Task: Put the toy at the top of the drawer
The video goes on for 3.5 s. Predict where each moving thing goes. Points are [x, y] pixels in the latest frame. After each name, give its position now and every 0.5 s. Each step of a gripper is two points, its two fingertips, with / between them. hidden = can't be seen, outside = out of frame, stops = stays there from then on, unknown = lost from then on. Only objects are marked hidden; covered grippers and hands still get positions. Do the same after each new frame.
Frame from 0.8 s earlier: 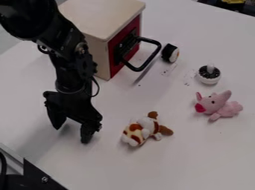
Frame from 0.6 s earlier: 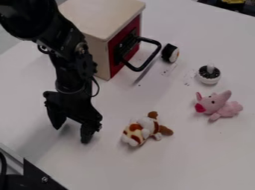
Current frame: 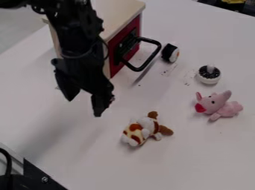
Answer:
brown and white plush toy: [145, 130] [145, 130] [145, 129] [150, 117] [131, 57] [102, 12] [88, 8] [89, 10]
black robot gripper: [70, 100]/[97, 116] [105, 104]/[130, 121] [126, 127]/[148, 146] [131, 124]/[146, 139] [112, 70]/[128, 82] [84, 27]/[99, 34] [71, 22]/[88, 27] [67, 19]/[90, 25]

